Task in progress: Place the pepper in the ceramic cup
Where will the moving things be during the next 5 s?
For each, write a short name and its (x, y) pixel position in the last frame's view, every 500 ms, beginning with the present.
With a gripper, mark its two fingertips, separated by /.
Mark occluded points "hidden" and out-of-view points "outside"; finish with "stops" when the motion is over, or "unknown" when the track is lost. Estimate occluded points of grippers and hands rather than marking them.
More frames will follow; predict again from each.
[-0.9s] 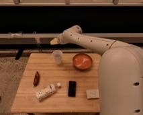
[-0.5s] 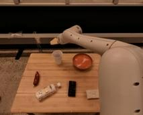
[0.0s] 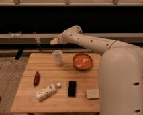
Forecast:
robot's right gripper: (52, 44)/(64, 41) (52, 44)/(64, 41) (52, 44)/(64, 41) (52, 44)/(64, 41) (45, 50)/(59, 45) (34, 62)/(48, 54) (23, 77)/(37, 68) (26, 82)/(39, 73) (30, 79)/(44, 71) (29, 81)/(42, 73) (28, 82)/(41, 74)

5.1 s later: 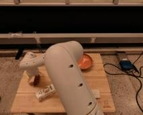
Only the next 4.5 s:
dark red pepper: (37, 79) (37, 79) (37, 76) (40, 68) (44, 56) (48, 43) (51, 44) (56, 47) (57, 49) (58, 57)
robot's right gripper: (28, 82)/(41, 74) (34, 80)/(39, 76) (36, 76)/(37, 75) (37, 66)/(38, 66) (44, 51)/(45, 50) (48, 42)/(49, 41) (50, 42)/(51, 42) (53, 45)/(58, 44) (52, 47)/(62, 45) (52, 48)/(62, 46)

